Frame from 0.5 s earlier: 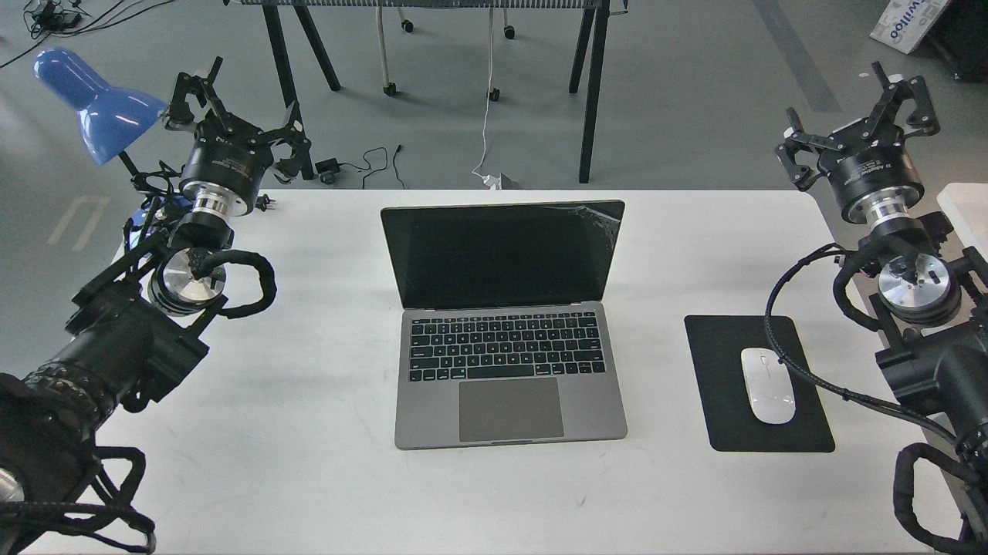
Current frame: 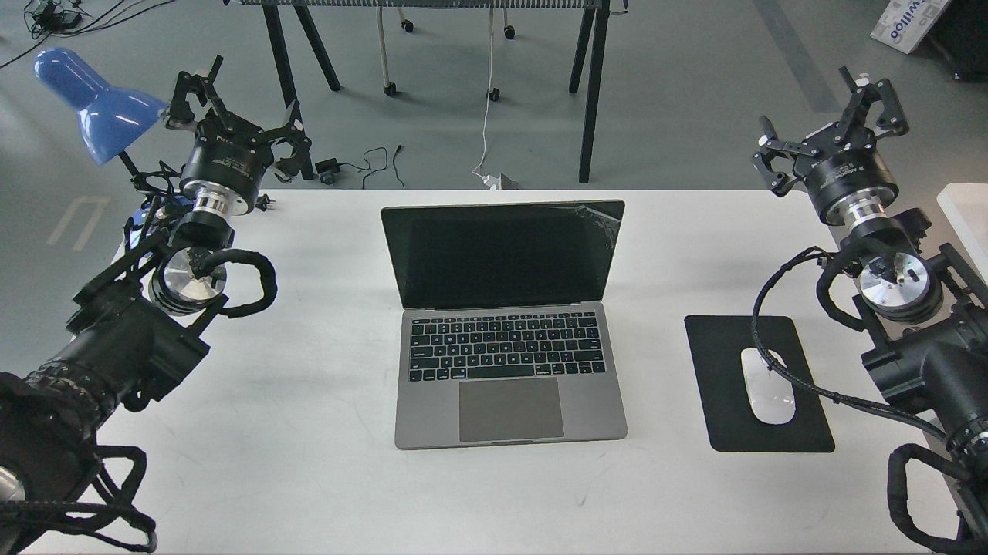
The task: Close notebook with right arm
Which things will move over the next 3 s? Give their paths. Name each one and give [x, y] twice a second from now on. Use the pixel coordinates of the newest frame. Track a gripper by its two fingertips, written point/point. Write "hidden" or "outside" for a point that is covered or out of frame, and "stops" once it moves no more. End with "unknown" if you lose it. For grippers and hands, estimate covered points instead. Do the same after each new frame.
grey laptop: [506, 324] [507, 327] [508, 336] [509, 371] stops
robot's right gripper: [832, 65]/[759, 112] [674, 65]/[625, 121] [637, 115]/[599, 174] [608, 203]/[585, 265] [572, 314]/[575, 372] [573, 330]/[580, 386] [636, 181]/[614, 242]

